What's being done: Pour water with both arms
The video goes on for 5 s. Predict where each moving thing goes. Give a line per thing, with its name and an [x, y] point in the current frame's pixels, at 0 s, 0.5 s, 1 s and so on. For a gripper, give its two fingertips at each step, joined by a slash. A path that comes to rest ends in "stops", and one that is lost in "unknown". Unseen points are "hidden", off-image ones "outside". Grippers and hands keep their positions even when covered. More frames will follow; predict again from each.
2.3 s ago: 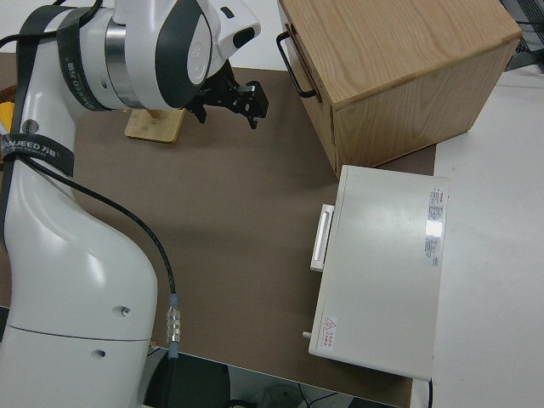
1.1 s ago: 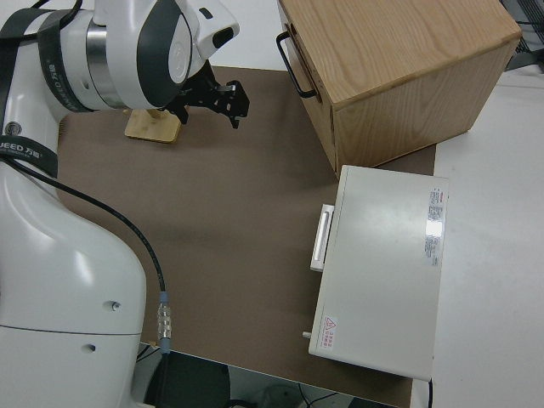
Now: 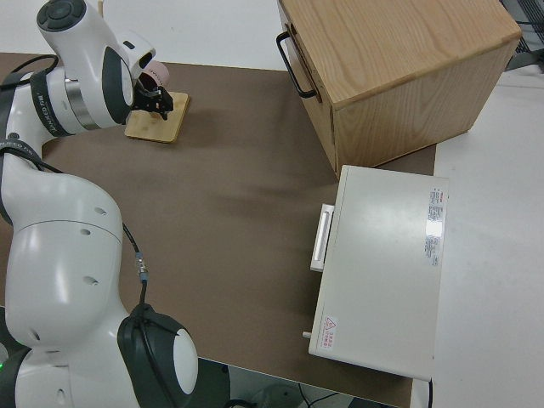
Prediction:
pink mug: [150, 77] [150, 77] [150, 77] hidden hidden hidden hidden hidden hidden [156, 71] [170, 72]
robot's right gripper: [165, 117]/[127, 122] [169, 100]/[135, 107] [172, 82]/[139, 92] [176, 76]/[149, 87] [174, 77]/[155, 86] [166, 77]/[157, 81] [162, 77]/[159, 78] [160, 76]/[158, 77] [161, 74]/[159, 75] [168, 69]/[166, 70] [182, 60]/[180, 61]

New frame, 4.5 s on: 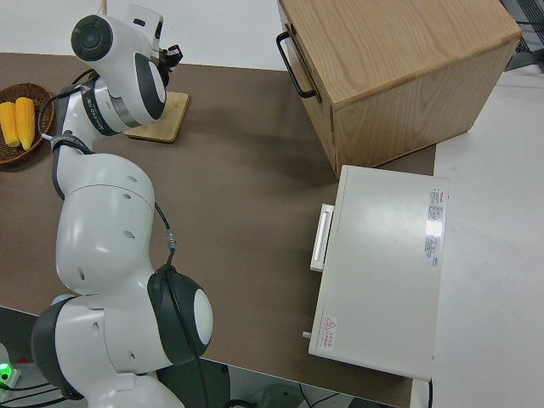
pink mug: [156, 71] [171, 72] [187, 73] [190, 84] [169, 116] [148, 149] [122, 168] [90, 176] [75, 181] stops
robot's right gripper: [169, 69]/[167, 70] [183, 60]/[181, 61] [194, 60]/[192, 61] [217, 72]/[216, 73] [218, 108]/[216, 109] [172, 146]/[170, 146] [130, 171]/[128, 171] [96, 182]/[94, 182] [73, 189]/[72, 188] [78, 188]/[67, 183] [77, 178]/[46, 165]

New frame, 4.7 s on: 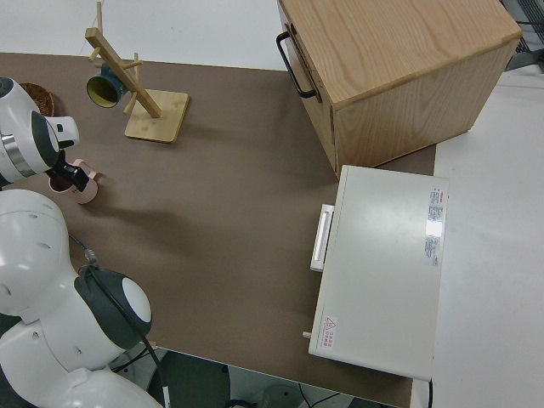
robot's left gripper: outside outside outside [15, 205]/outside [27, 214]/[9, 208] [38, 211]/[20, 206] [38, 212]/[20, 206] [39, 214]/[22, 209] [40, 212]/[22, 207] [34, 214]/[16, 209] [31, 218]/[12, 212]
robot's right gripper: [82, 189]/[59, 180] [77, 171]/[46, 158] [119, 145]/[84, 133] [184, 127]/[143, 118] [242, 129]/[197, 122] [248, 132]/[202, 126] [246, 132]/[201, 126] [242, 132]/[197, 126] stops

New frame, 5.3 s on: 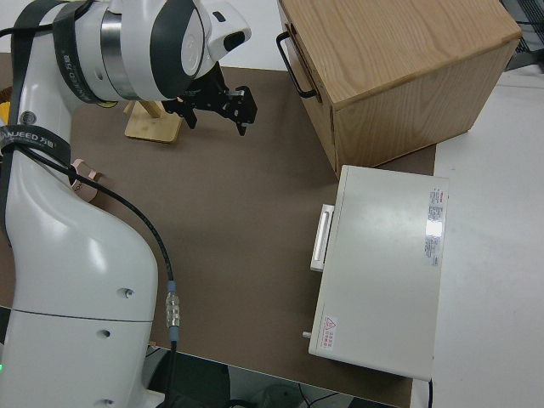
robot's left gripper: [30, 218]/[12, 212] [30, 218]/[12, 212] [30, 217]/[11, 211] [26, 213]/[8, 207] [28, 215]/[10, 209] [27, 216]/[9, 211] [27, 217]/[8, 211] [27, 216]/[8, 211] [30, 214]/[12, 209] [39, 211]/[22, 206] [39, 214]/[21, 209]

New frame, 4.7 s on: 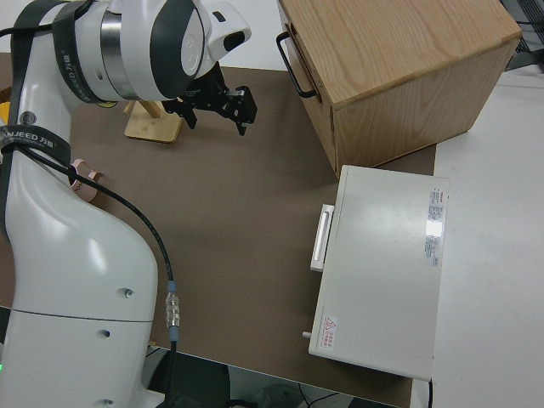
robot's left gripper: [38, 214]/[21, 209] [34, 212]/[15, 207] [16, 175]/outside outside outside outside outside outside outside outside outside

